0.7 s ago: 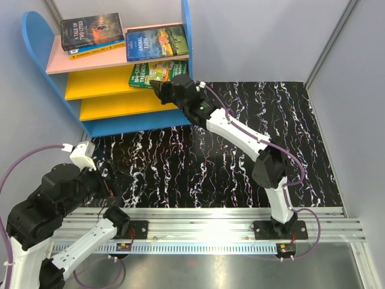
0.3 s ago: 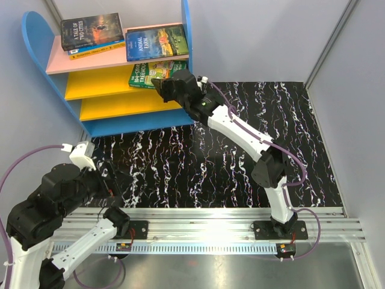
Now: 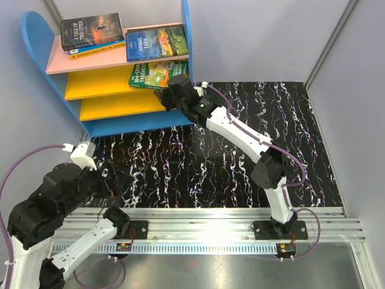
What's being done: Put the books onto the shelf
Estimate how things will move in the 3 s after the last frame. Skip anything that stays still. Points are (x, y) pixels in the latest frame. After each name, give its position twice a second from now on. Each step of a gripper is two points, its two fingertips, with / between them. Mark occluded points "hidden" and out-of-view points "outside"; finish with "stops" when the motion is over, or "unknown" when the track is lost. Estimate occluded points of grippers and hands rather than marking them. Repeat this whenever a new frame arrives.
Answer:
robot's left gripper: (111, 179)/(133, 178) (112, 179)/(134, 177) (113, 176)/(135, 174) (111, 172)/(134, 171) (119, 162)/(142, 161) (120, 153)/(143, 151) (117, 151)/(137, 148)
robot's right gripper: (156, 92)/(156, 92) (160, 91)/(160, 91) (167, 84)/(167, 84) (141, 90)/(153, 107) (202, 138)/(225, 143) (248, 143)/(272, 145) (238, 151)/(262, 148)

